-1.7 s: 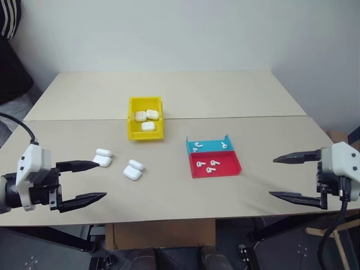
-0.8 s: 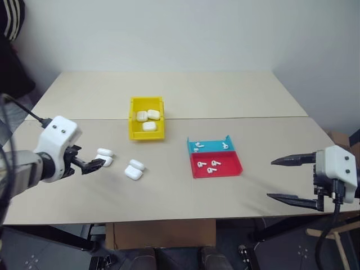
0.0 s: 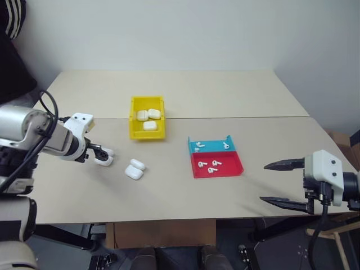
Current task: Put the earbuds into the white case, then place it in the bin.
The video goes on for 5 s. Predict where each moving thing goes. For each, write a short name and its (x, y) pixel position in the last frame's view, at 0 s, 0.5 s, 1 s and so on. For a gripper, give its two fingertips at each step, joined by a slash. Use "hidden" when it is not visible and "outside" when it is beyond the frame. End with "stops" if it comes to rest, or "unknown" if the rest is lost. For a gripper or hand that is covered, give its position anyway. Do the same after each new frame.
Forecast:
white earbud case: (103, 158) (103, 158) (103, 158) (103, 158) (115, 152) (135, 142) (152, 139) (156, 161) (154, 164) stops
left gripper: (88, 142)/(107, 157) (91, 147)/(111, 157) (94, 152)/(113, 159) (95, 157)/(113, 162) (110, 152)/(126, 159) (132, 141)/(146, 153) (151, 136)/(163, 154) (155, 151)/(165, 176) (153, 154)/(163, 180) stops
right gripper: (264, 168)/(259, 197) (266, 170)/(260, 200) (267, 173)/(261, 202) (268, 175)/(262, 203) (267, 169)/(261, 198) (265, 159)/(260, 188) (255, 152)/(254, 179) (224, 155)/(227, 173) (214, 158)/(216, 172) (210, 162)/(212, 173) (208, 164)/(210, 173)

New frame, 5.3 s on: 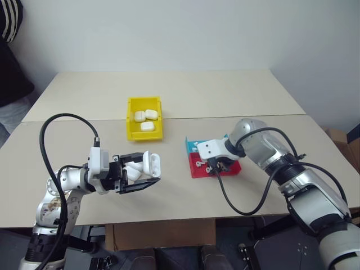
white earbud case: (152, 164) (151, 165) (152, 163) (160, 152) (184, 137) (186, 139) (186, 138) (185, 139) (185, 140) (185, 141) (168, 164)
white earbud: (210, 170) (210, 170) (210, 165) (212, 140) (222, 98) (213, 107) (196, 121) (190, 125) (190, 127) (190, 133) (172, 158)
left gripper: (151, 155)/(160, 179) (151, 155)/(160, 179) (151, 153)/(161, 177) (158, 143)/(169, 167) (182, 129)/(193, 154) (184, 133)/(197, 158) (184, 132)/(197, 158) (183, 133)/(196, 160) (183, 134)/(197, 161) (183, 134)/(196, 161) (166, 156)/(176, 181)
right gripper: (208, 164)/(210, 173) (208, 165)/(210, 172) (208, 162)/(209, 168) (211, 136)/(210, 143) (220, 93)/(217, 102) (209, 101)/(207, 113) (192, 115)/(190, 126) (186, 119)/(185, 132) (186, 121)/(185, 133) (188, 125)/(187, 137) (211, 119)/(210, 130)

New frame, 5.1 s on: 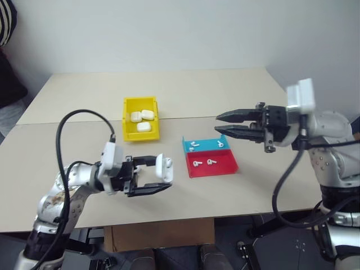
white earbud case: (164, 169) (155, 171) (156, 170) (156, 170) (156, 170) (156, 170) (157, 170) (157, 170) (157, 170) (154, 165) (155, 163)
white earbud: (169, 163) (159, 165) (159, 164) (158, 164) (158, 164) (159, 163) (159, 163) (160, 163) (159, 163) (156, 159) (157, 157)
left gripper: (163, 160)/(172, 184) (154, 162)/(164, 187) (155, 162)/(165, 186) (154, 162)/(165, 185) (154, 163)/(165, 184) (155, 162)/(166, 184) (155, 162)/(167, 184) (156, 163)/(167, 184) (156, 163)/(167, 184) (152, 157)/(164, 180) (153, 156)/(164, 179)
right gripper: (215, 118)/(214, 128) (199, 132)/(199, 140) (194, 135)/(194, 142) (192, 138)/(192, 145) (190, 142)/(191, 149) (190, 142)/(191, 149) (193, 143)/(194, 150) (197, 144)/(198, 151) stops

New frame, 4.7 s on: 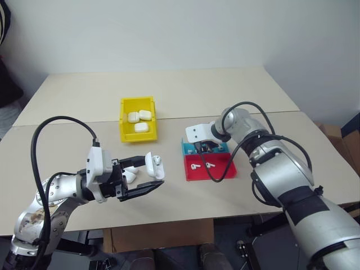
white earbud case: (155, 167) (155, 161) (152, 178) (151, 176) (152, 171) (162, 159) (176, 146) (186, 135) stops
white earbud: (157, 160) (157, 154) (155, 171) (154, 170) (154, 165) (165, 153) (179, 140) (190, 129) stops
white earbud: (197, 148) (197, 148) (197, 148) (197, 148) (195, 145) (199, 131) (206, 117) (204, 114) (195, 125) (193, 130) (191, 136)
left gripper: (154, 159)/(164, 182) (152, 154)/(164, 177) (151, 169)/(160, 194) (150, 168)/(159, 192) (150, 164)/(160, 187) (161, 152)/(172, 175) (174, 140)/(186, 162) (184, 130)/(197, 152) stops
right gripper: (197, 146)/(198, 152) (196, 146)/(197, 152) (196, 146)/(197, 152) (196, 146)/(197, 152) (194, 142)/(195, 148) (199, 129)/(198, 135) (206, 113)/(202, 121) (205, 110)/(200, 118) (195, 121)/(191, 129) (194, 126)/(189, 134) (192, 132)/(187, 140)

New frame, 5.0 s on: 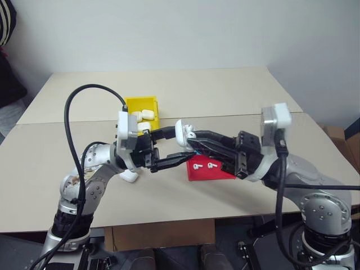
white earbud case: (186, 136) (185, 136) (186, 136) (188, 134) (188, 136) (188, 137) (180, 131) (150, 106) (141, 102) (146, 114) (145, 118)
left gripper: (183, 130)/(196, 153) (183, 131)/(196, 153) (184, 131)/(196, 152) (186, 130)/(197, 150) (186, 131)/(196, 151) (186, 131)/(195, 152) (177, 125)/(187, 144) (145, 104)/(158, 114) (135, 102)/(149, 108) (135, 102)/(158, 105) (128, 136)/(142, 154)
right gripper: (192, 132)/(187, 140) (201, 129)/(197, 138) (197, 120)/(194, 127) (176, 114)/(175, 118) (171, 123)/(170, 127) (180, 121)/(179, 124) (195, 100)/(194, 104) (214, 113)/(213, 116) (221, 123)/(220, 125) (224, 129)/(223, 131) (252, 159)/(251, 161)

